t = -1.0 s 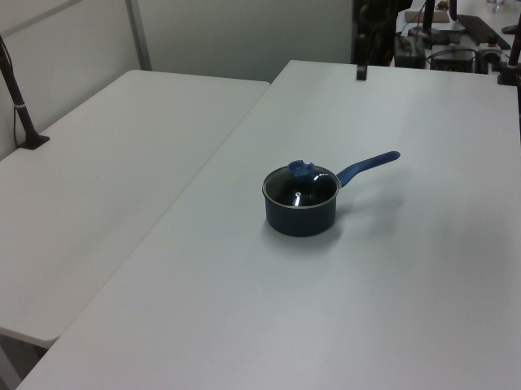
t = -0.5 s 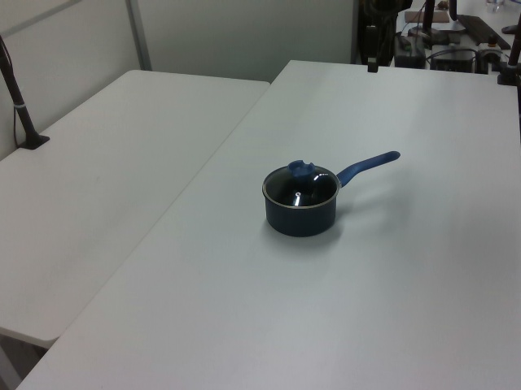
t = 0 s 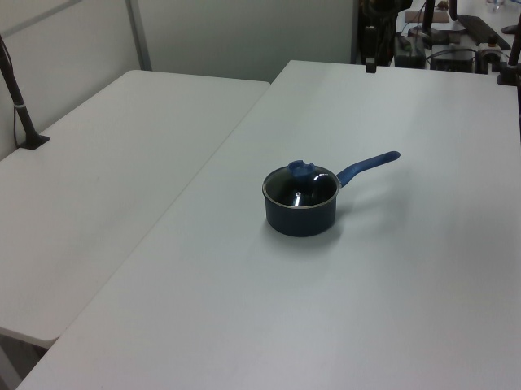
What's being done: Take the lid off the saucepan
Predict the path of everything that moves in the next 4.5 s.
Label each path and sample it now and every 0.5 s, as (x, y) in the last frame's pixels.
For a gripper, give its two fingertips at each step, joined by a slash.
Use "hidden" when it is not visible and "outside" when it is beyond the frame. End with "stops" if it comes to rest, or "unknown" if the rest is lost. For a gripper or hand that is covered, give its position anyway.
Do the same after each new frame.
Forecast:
glass lid with blue knob: (301, 184) (301, 184) (301, 184) (301, 184) (301, 182) (302, 171) (322, 122) (347, 126) (348, 148) (349, 151)
gripper: (382, 59)/(371, 73) (329, 91)/(316, 104) (307, 127)/(294, 142) (302, 156)/(294, 176) (301, 164)/(296, 179) (302, 154)/(296, 169) (323, 103)/(318, 116) (350, 108)/(345, 119) (351, 134)/(346, 146) (352, 123)/(344, 139)

